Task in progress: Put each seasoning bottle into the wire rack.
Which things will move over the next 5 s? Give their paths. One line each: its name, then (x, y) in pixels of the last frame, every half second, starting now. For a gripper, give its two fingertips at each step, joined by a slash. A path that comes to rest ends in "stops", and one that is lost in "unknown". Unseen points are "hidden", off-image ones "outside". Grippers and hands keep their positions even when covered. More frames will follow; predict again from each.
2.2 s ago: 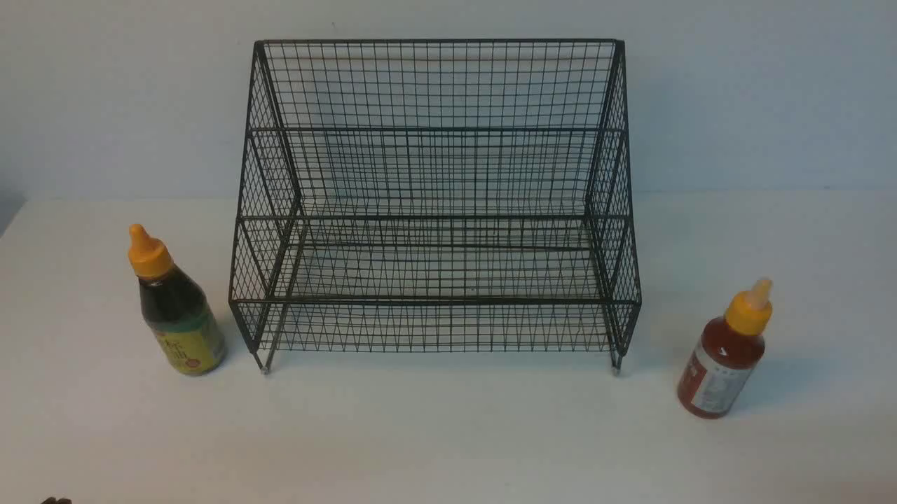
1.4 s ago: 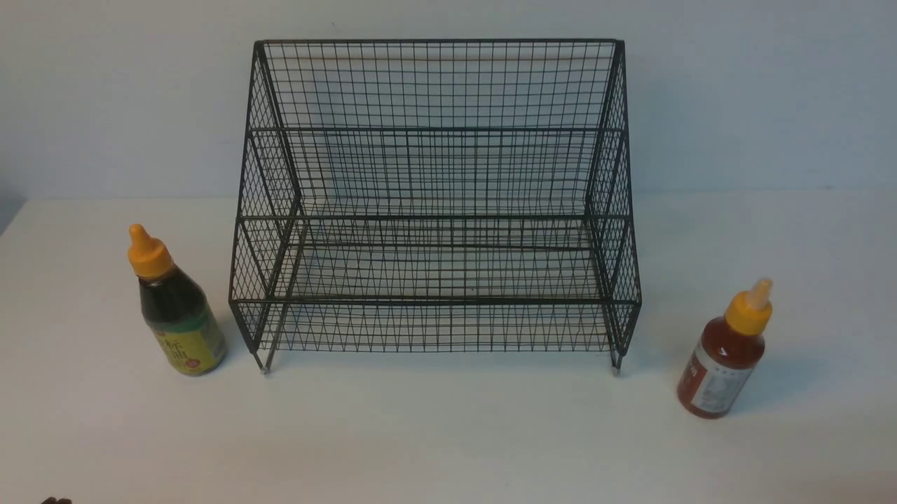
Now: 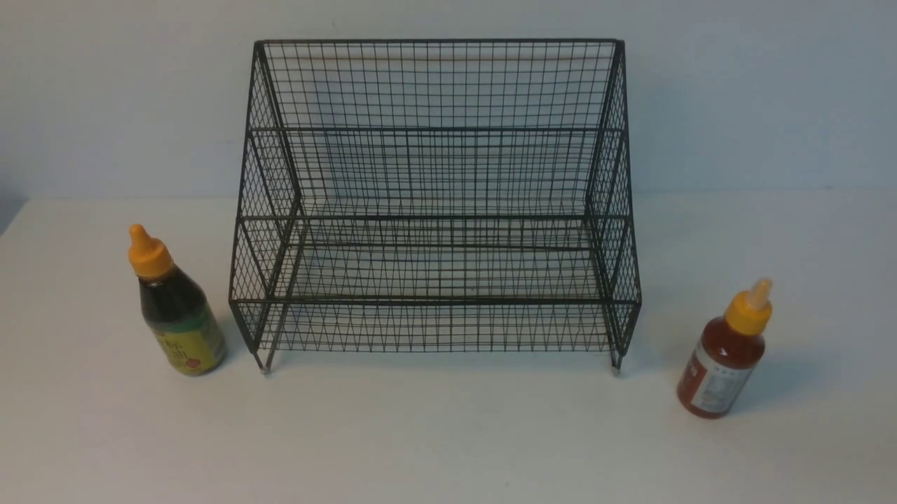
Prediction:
dark sauce bottle with orange cap: (177, 308) (177, 308) (177, 308) (177, 308) (175, 308) (150, 270) (203, 225) (275, 226) (314, 251) (326, 271) (327, 272)
robot's left gripper: outside outside (42, 223)/(102, 219) (94, 249)/(155, 240) (125, 233)/(181, 226) (129, 213)/(161, 211) (137, 88)/(175, 93) (293, 124)/(323, 131) (309, 172)/(337, 178) (301, 217)/(348, 226) (228, 136)/(287, 148)

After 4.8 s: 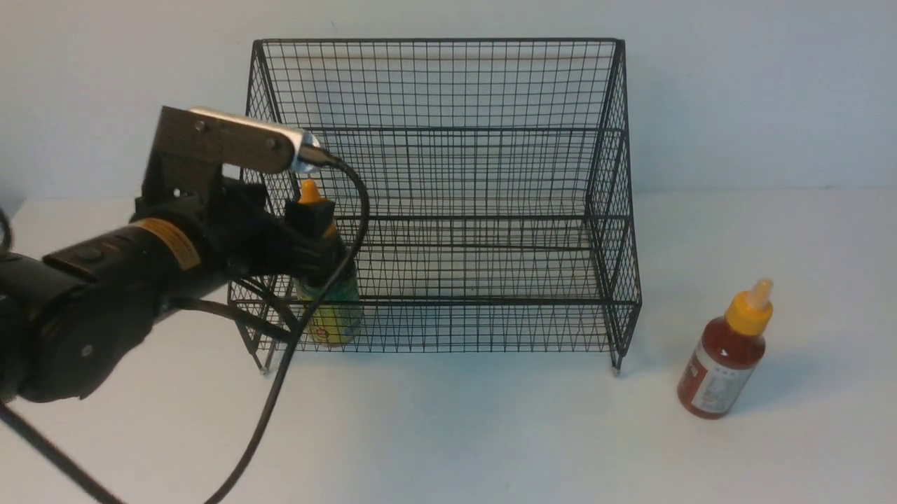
red sauce bottle with yellow cap: (725, 357) (725, 357) (725, 357) (725, 357) (726, 345) (735, 283) (664, 139) (582, 147) (567, 179) (560, 220) (550, 225)
robot's left gripper: (276, 200)/(330, 212) (125, 165)/(148, 170) outside outside outside outside outside outside outside outside outside
robot's right gripper: outside (887, 25)/(887, 25) (821, 205)/(821, 205) (765, 240)/(815, 235) (725, 295)/(765, 292) (741, 240)/(776, 238) (671, 20)/(709, 14) (558, 62)/(589, 55) (546, 105)/(576, 98) (538, 159)/(571, 151) (566, 97)/(621, 84)

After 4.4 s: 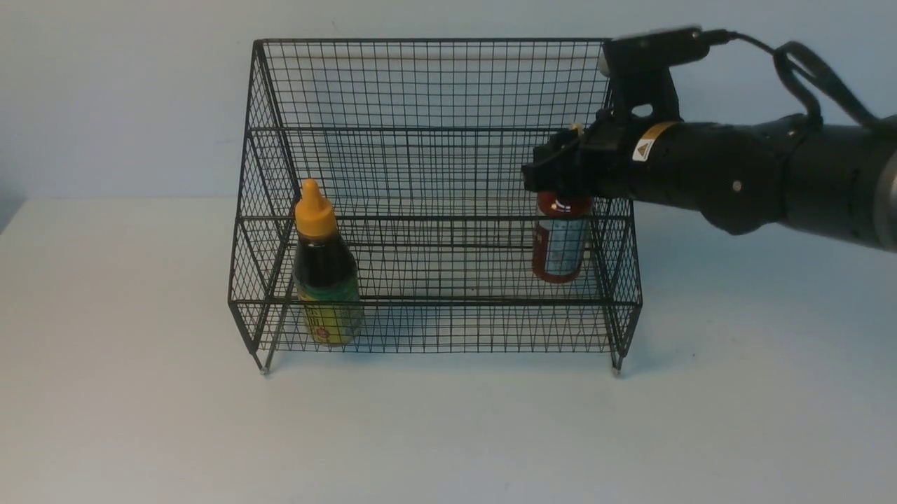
red sauce bottle with yellow cap: (562, 218) (552, 224) (542, 230) stops
robot's left gripper: outside outside outside outside outside outside outside (14, 486)/(14, 486) outside stops
robot's right gripper: (541, 158)/(569, 151) (547, 127)/(600, 117) outside outside outside outside outside outside outside outside outside

